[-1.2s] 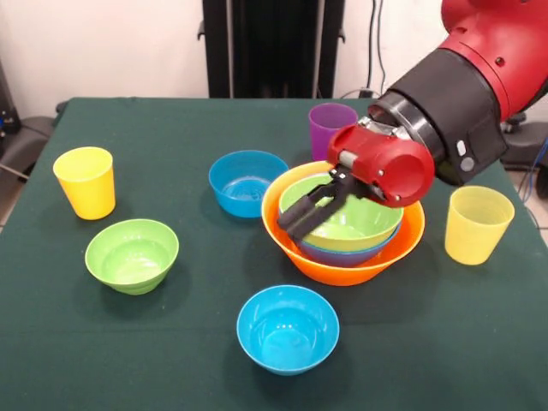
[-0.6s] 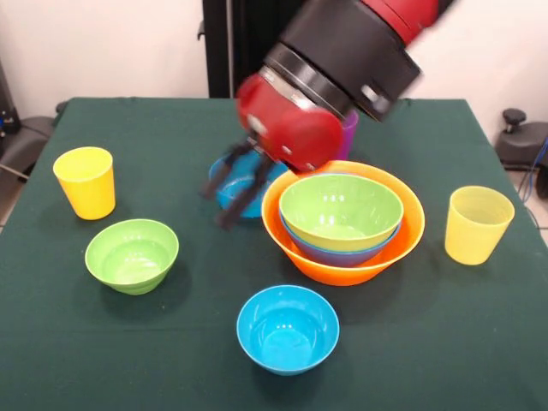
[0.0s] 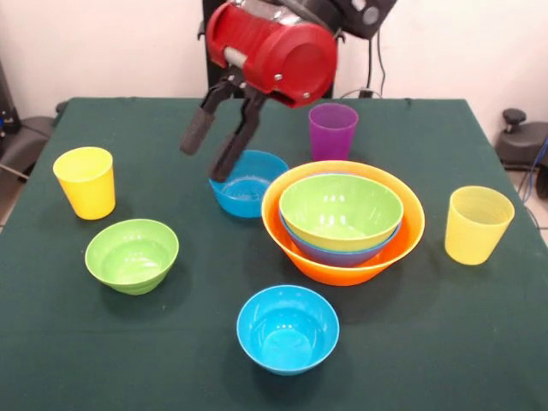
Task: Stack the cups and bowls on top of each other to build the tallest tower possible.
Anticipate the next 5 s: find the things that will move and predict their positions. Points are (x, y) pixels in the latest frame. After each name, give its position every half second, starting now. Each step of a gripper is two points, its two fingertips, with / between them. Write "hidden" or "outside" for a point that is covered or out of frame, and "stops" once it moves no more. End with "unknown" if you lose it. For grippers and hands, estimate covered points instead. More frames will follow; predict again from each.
gripper: (209, 172)/(189, 151) (256, 193)/(232, 174) (208, 199)/(185, 182) (203, 188)/(178, 173) (180, 175)/(158, 163) (158, 155)/(140, 145) (164, 140)/(141, 125) (176, 154)/(151, 139) (165, 176)/(149, 157) (187, 166)/(174, 145) (211, 144)/(196, 122)

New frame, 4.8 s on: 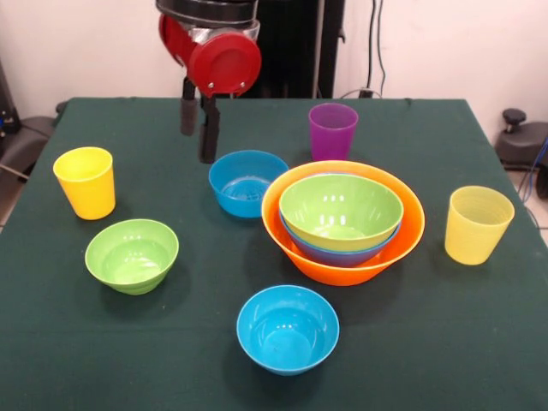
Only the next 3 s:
gripper: (204, 156)/(190, 135) (215, 128)/(201, 106) (210, 124)/(196, 103) (188, 124)/(177, 103) (159, 108)/(150, 86) (112, 65)/(108, 43) outside

